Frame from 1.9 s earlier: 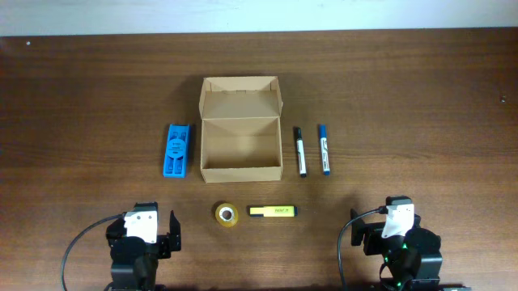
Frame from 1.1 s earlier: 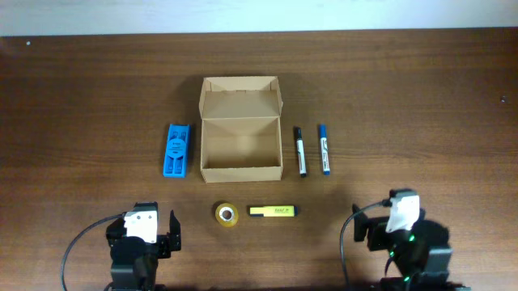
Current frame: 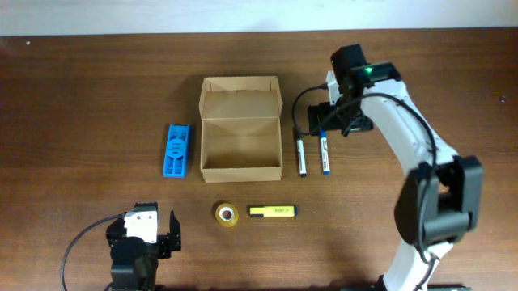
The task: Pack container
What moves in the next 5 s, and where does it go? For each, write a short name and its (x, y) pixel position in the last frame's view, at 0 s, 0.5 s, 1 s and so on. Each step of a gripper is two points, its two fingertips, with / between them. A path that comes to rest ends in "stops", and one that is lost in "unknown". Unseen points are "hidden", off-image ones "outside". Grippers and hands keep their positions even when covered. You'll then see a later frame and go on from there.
blue-capped marker: (325, 150) (325, 150) (325, 150) (329, 148) (319, 131) (266, 133) (246, 143) (243, 151) stops
robot's right gripper: (311, 132)/(347, 129) (314, 146)/(342, 149) (319, 149)/(339, 150) (328, 151)/(329, 151) (322, 121)/(322, 121) (245, 129)/(246, 128) (243, 142)/(246, 137) (234, 138)/(253, 116) (305, 108)/(344, 99) (296, 147)/(330, 146) (294, 157)/(322, 156)

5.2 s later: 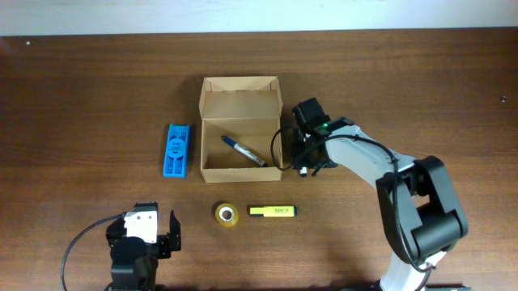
black-capped marker: (301, 152) (306, 139) (310, 125) (257, 125) (250, 145) stops
robot's right gripper: (300, 161)/(318, 160) (310, 162)/(311, 162) (310, 131)/(310, 131) (262, 137)/(264, 135) (244, 159)/(261, 136) (264, 173)/(284, 137) (289, 243)/(303, 203) (274, 250)/(284, 211) (270, 238)/(277, 205) (269, 230)/(272, 213) (269, 224)/(269, 222)

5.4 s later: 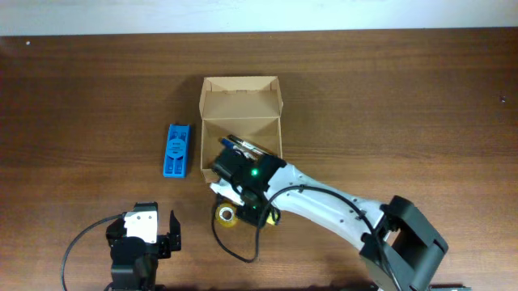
blue-capped marker: (242, 152) hidden hidden (231, 165) stops
yellow highlighter: (257, 210) hidden hidden (242, 158) stops
robot's left gripper: (128, 216)/(171, 214) (128, 216)/(171, 214) (128, 216)/(171, 214) (128, 216)/(171, 214) (128, 216)/(171, 214) (128, 216)/(171, 214) (137, 184)/(182, 188) (116, 160)/(158, 153) (123, 140)/(165, 124) (136, 143)/(176, 131) (151, 152)/(188, 144)
robot's right gripper: (254, 214)/(255, 211) (221, 165)/(223, 162) (244, 137)/(246, 134) (239, 158)/(260, 126) (299, 189)/(334, 150) (348, 234)/(389, 195) (348, 237)/(388, 199) (349, 245)/(388, 208) stops

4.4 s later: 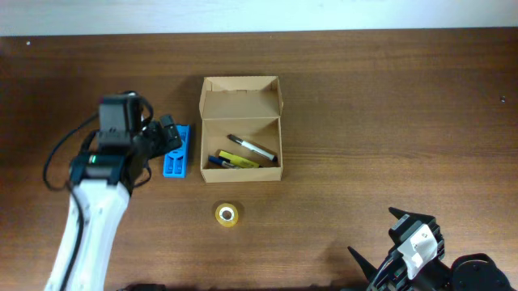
blue plastic eraser: (176, 150) (176, 150) (176, 150) (176, 150) (174, 150) (166, 123) (200, 103) (232, 132) (244, 148) (240, 153) (240, 151)
robot's left gripper: (131, 144)/(172, 130) (149, 147)/(187, 139) (155, 145)/(191, 143) (163, 151)/(191, 151) (168, 154)/(183, 154) (163, 131)/(179, 131) (194, 100)/(211, 107) (237, 128)/(248, 141) (236, 137)/(248, 153) (227, 133)/(252, 152) (208, 175)/(243, 173)

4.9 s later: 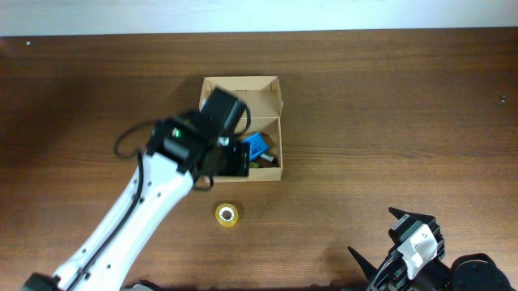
robot's left gripper: (207, 162)/(243, 163) (211, 224)/(239, 202) (216, 240)/(233, 210) (219, 231)/(231, 202) (222, 232)/(233, 203) (228, 226)/(232, 215) (218, 224)/(223, 212) (210, 180)/(217, 168) (229, 134)/(239, 125) (232, 144)/(248, 133) (232, 143)/(251, 131)

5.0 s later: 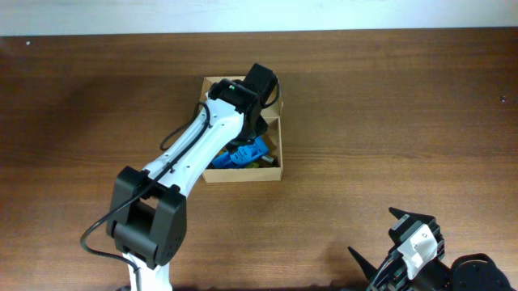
cardboard box with hinged lid: (241, 130) (241, 130) (241, 130) (241, 130) (241, 130) (241, 130) (241, 130) (241, 128) (242, 121) stops
robot's left gripper: (232, 143)/(251, 131) (216, 108)/(260, 90) (209, 125)/(254, 109) (201, 129)/(245, 114) (156, 86)/(156, 86) (168, 95)/(168, 95) (189, 112)/(189, 112) (211, 106)/(211, 106) (213, 104)/(213, 104) (212, 96)/(212, 96) (211, 79)/(211, 79)
robot's right gripper: (350, 247)/(388, 210) (350, 247)/(388, 210) (346, 245)/(384, 207) (301, 175)/(343, 146) (294, 112)/(294, 112) (304, 105)/(304, 105) (287, 120)/(287, 120) (278, 113)/(278, 113) (273, 104)/(273, 104) (270, 95)/(270, 95) (274, 81)/(274, 81)

